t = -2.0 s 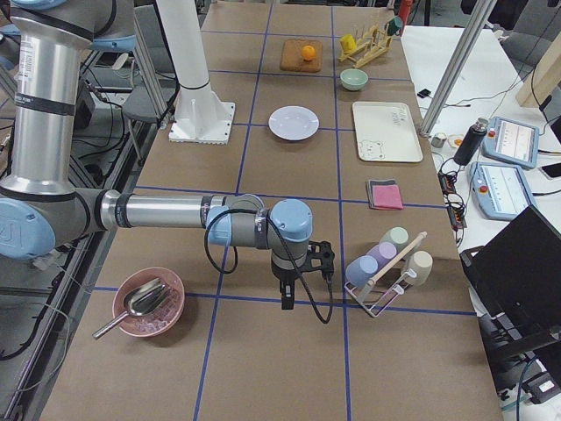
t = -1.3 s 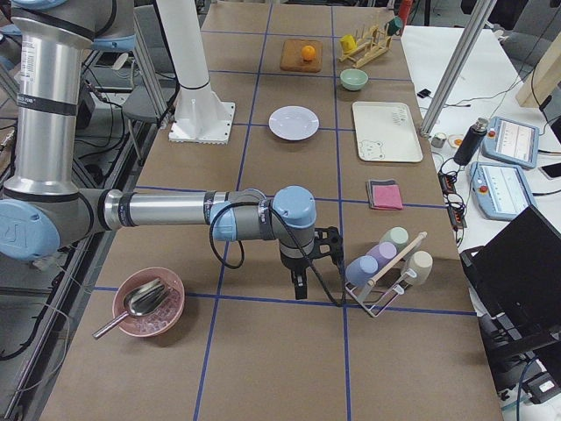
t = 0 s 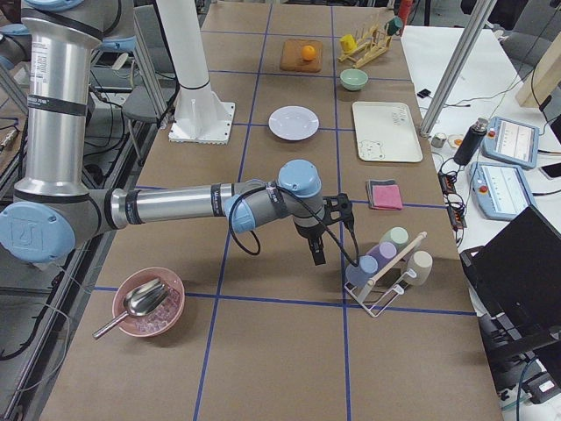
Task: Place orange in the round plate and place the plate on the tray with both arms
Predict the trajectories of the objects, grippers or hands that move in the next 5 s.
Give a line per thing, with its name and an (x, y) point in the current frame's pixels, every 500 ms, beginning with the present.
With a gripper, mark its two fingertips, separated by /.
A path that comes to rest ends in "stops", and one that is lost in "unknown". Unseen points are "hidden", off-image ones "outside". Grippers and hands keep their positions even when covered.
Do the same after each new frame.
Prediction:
orange: (309, 54) (309, 54) (309, 54) (308, 53) (306, 53) (304, 50) (305, 60) (308, 79) (305, 113) (302, 118) (299, 122)
robot's left gripper: (316, 13)/(313, 20) (310, 36)/(308, 44) (311, 45)/(309, 54) (311, 49)/(308, 57) (308, 52)/(305, 60) (307, 52)/(305, 59) (311, 47)/(309, 54) (313, 73)/(314, 82) (306, 113)/(307, 123) (299, 123)/(299, 132) (306, 105)/(305, 115)

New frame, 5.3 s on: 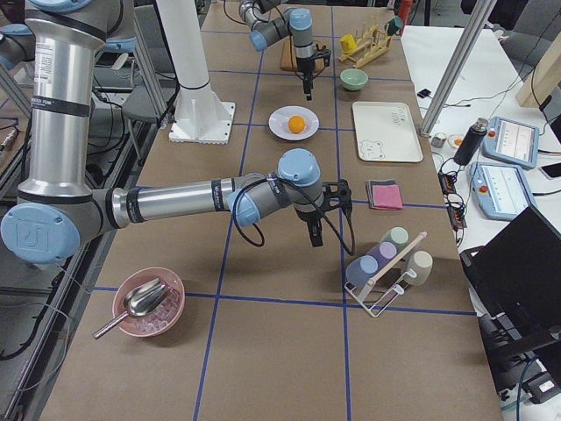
orange: (297, 125) hidden (298, 124) (298, 124) (299, 124) (299, 124) (300, 123) (300, 123) (302, 122) (303, 120) (312, 114)
white round plate: (294, 123) (294, 123) (294, 123) (294, 123) (294, 123) (294, 123) (295, 122) (295, 122) (296, 121) (298, 120) (305, 112)
robot's left gripper: (318, 77)/(315, 87) (336, 28)/(330, 38) outside/(323, 3) outside outside stops
robot's right gripper: (315, 200)/(318, 227) (315, 153)/(310, 178) (300, 124)/(291, 147) (279, 112)/(270, 133) (272, 120)/(264, 136) (275, 122)/(268, 138) (282, 126)/(276, 139) (285, 126)/(280, 136) (286, 129)/(282, 137) (287, 129)/(285, 132) (293, 121)/(292, 122)

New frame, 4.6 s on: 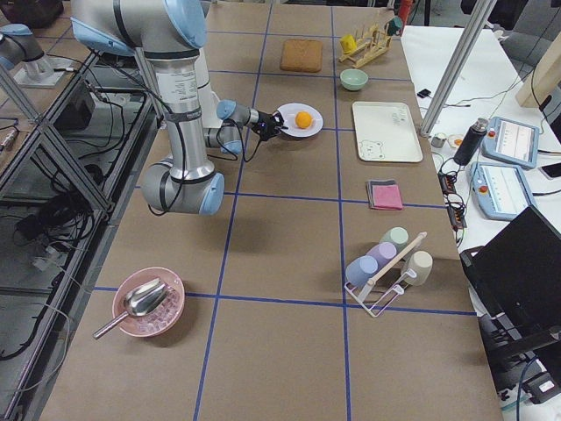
orange: (303, 120) (313, 112) (336, 114) (362, 117) (387, 119) (386, 123) (384, 127) stops
white round plate: (298, 120) (306, 110) (329, 112) (354, 116) (380, 119) (379, 124) stops
robot's right gripper: (287, 129)/(286, 131) (294, 119)/(293, 120) (313, 108)/(312, 110) (342, 115)/(341, 116) (365, 123)/(364, 124) (368, 128)/(366, 130) (361, 117)/(352, 131) (353, 123)/(346, 139) (358, 140)/(358, 157) (349, 185)/(358, 205) (313, 243)/(323, 270)

